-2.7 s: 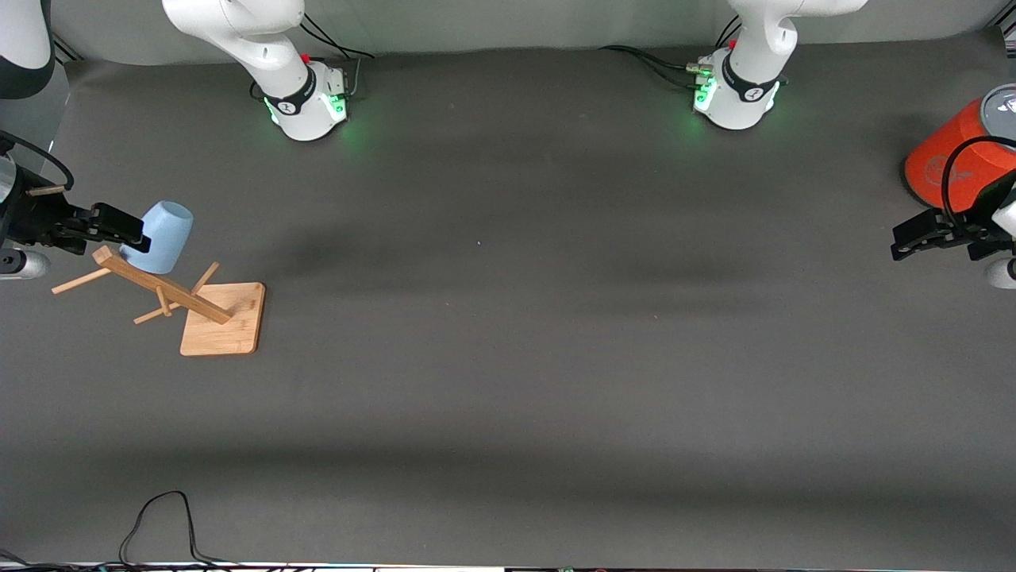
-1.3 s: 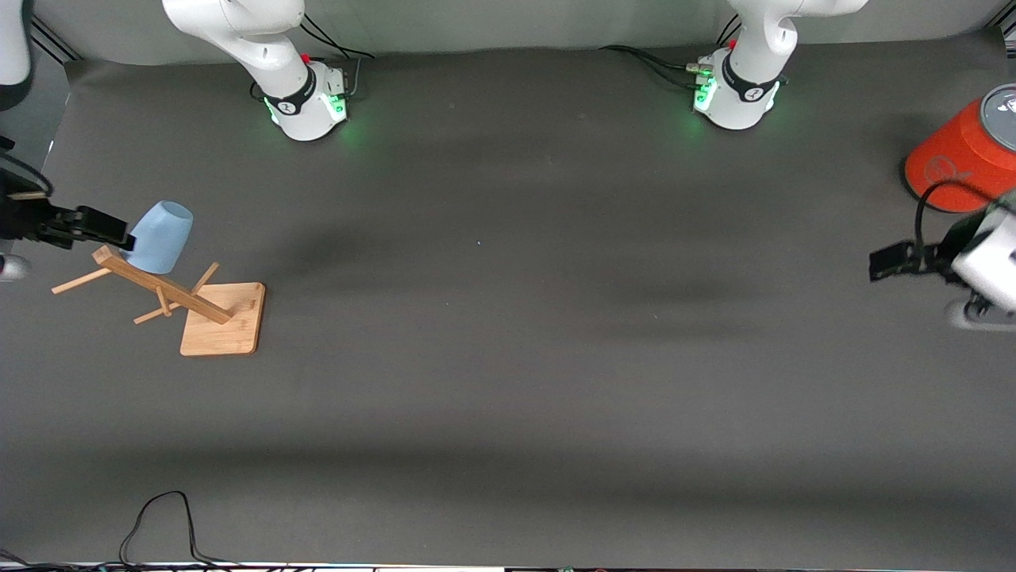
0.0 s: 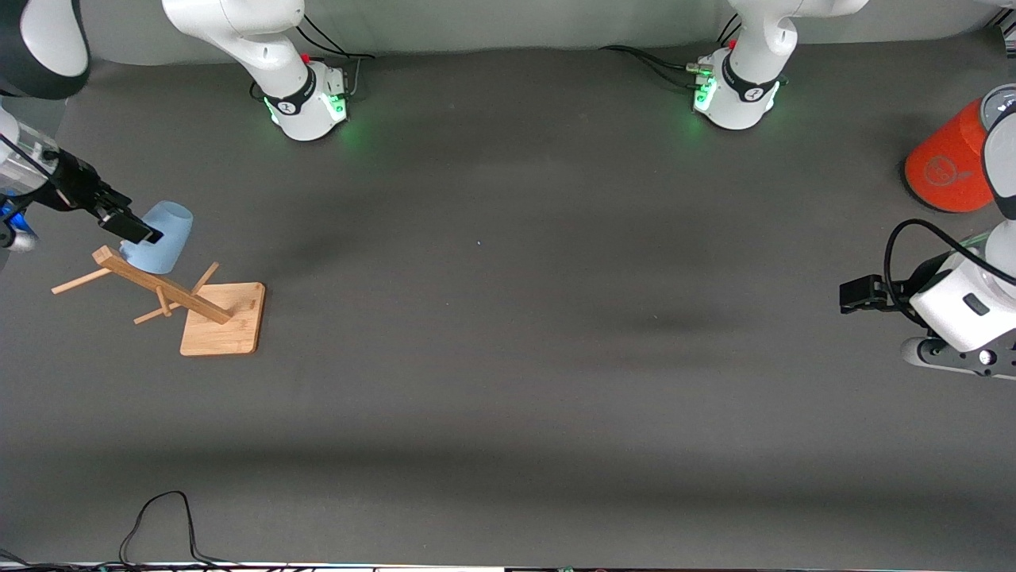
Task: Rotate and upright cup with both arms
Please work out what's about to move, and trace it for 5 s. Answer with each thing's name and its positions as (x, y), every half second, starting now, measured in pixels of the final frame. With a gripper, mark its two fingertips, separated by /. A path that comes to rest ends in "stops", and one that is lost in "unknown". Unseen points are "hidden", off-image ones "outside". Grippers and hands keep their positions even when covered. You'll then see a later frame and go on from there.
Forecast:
light blue cup: (160, 237) (160, 236) (159, 236) (168, 232) (238, 204) (307, 177) (399, 192) (501, 227) (541, 250) (554, 260) (560, 261)
robot's left gripper: (846, 307)/(914, 316) (845, 307)/(913, 316) (849, 308)/(918, 316) (852, 308)/(921, 317) (855, 309)/(923, 317) (867, 310)/(935, 317) (844, 308)/(912, 318) (846, 309)/(913, 319) (848, 310)/(915, 319) (856, 315)/(923, 323) (854, 316)/(921, 324)
robot's right gripper: (128, 206)/(157, 237) (150, 221)/(178, 252) (160, 230)/(183, 255) (155, 223)/(178, 249) (170, 175)/(193, 205) (285, 148)/(304, 183) (422, 183)/(433, 223) (508, 216)/(514, 254) (542, 240)/(543, 273) (550, 250)/(551, 280) (555, 249)/(556, 281)

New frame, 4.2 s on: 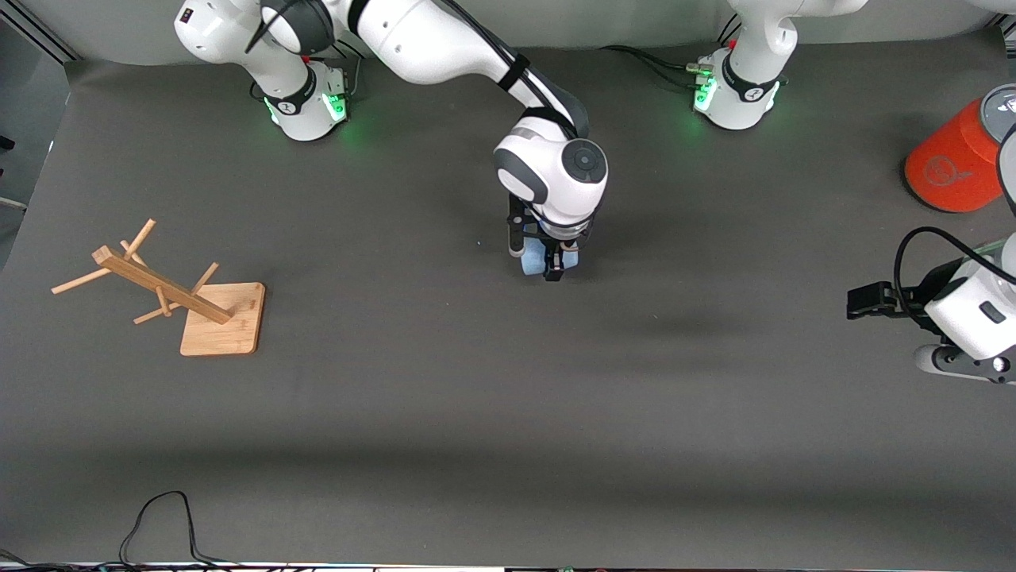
light blue cup: (549, 256) (557, 262) (562, 261) (562, 272) (562, 278) (562, 277) (561, 268) (560, 256) stops
robot's left gripper: (852, 313)/(919, 322) (855, 315)/(922, 324) (851, 315)/(918, 324) (845, 314)/(912, 324) (840, 314)/(907, 324) (792, 305)/(858, 316) (656, 273)/(720, 276) (522, 283)/(573, 286) (531, 286)/(570, 294) (544, 274)/(577, 285) (536, 264)/(569, 275)
robot's right gripper: (546, 244)/(547, 275) (553, 251)/(553, 281) (556, 248)/(556, 283) (557, 249)/(557, 286) (539, 211)/(542, 252) (434, 180)/(454, 231) (286, 191)/(324, 238) (156, 203)/(204, 233) (108, 236)/(161, 245) (92, 257)/(150, 256) (78, 258)/(136, 257)

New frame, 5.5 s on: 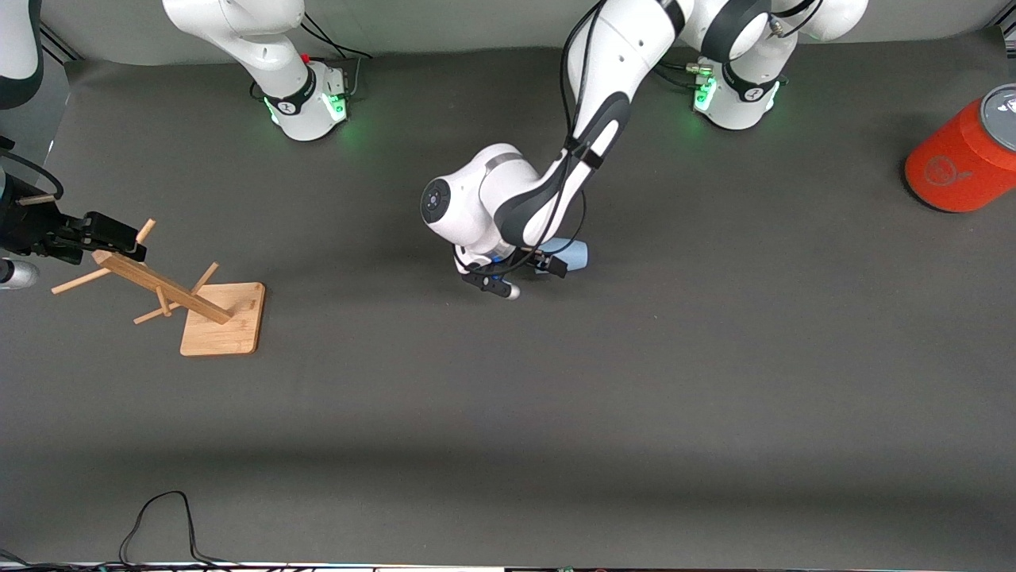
light blue cup: (560, 254) (561, 255) (565, 257) (570, 256) (617, 279) (636, 265) (621, 276) (578, 291) (558, 293) stops
robot's left gripper: (530, 260)/(562, 272) (539, 264)/(564, 277) (556, 270)/(565, 276) (564, 273)/(567, 274) (628, 294)/(632, 295) (669, 261)/(674, 262) (637, 292)/(641, 293) (583, 307)/(587, 308) (570, 302)/(574, 302) stops

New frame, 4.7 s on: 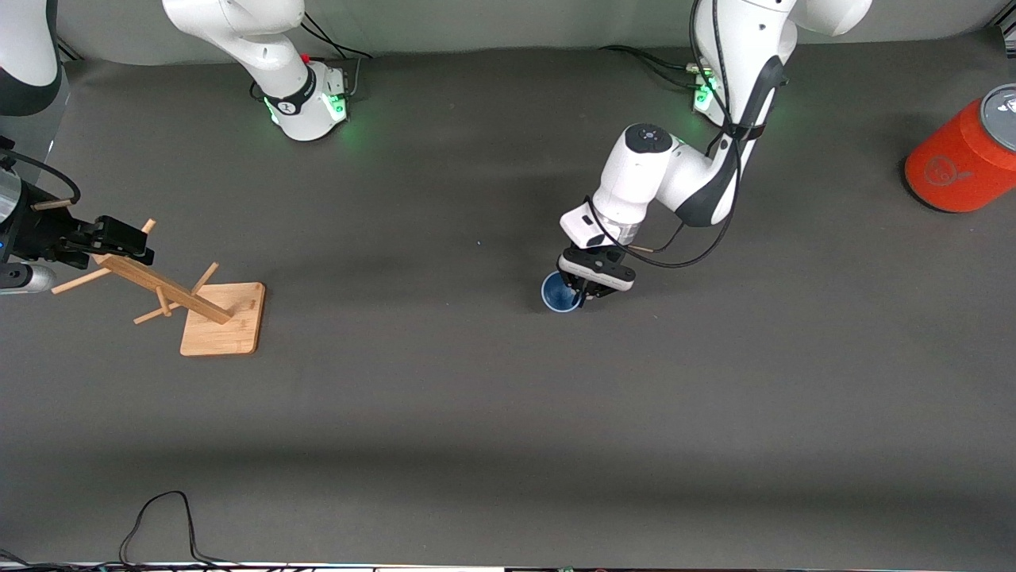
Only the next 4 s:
robot's left gripper: (573, 302)/(576, 303) (572, 306)/(575, 307) (568, 306)/(581, 311) (564, 302)/(607, 315) (571, 312)/(622, 322) (641, 337)/(699, 348) (719, 310)/(784, 320) (782, 295)/(847, 300) (846, 253)/(911, 252)

